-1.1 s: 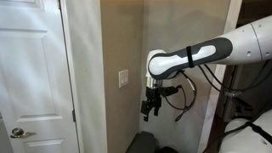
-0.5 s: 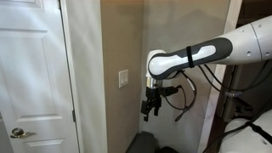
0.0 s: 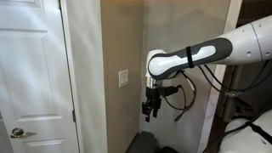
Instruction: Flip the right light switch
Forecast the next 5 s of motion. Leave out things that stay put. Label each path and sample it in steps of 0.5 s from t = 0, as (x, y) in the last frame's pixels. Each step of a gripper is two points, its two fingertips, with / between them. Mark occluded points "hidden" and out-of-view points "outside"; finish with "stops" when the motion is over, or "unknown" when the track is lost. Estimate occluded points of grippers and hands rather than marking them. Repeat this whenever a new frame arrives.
gripper: (155, 117)/(148, 121) (150, 109)/(148, 110) (144, 97)/(144, 97) (136, 90)/(136, 91) (131, 86)/(131, 86) (131, 86)/(131, 86) (131, 86)/(131, 86) (131, 86)/(131, 86) (130, 82)/(130, 82) stops

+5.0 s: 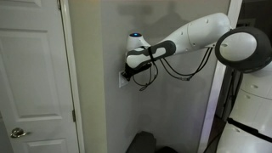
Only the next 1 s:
gripper: (129, 81)/(128, 81) (133, 83)/(133, 83) (134, 84)/(134, 84)

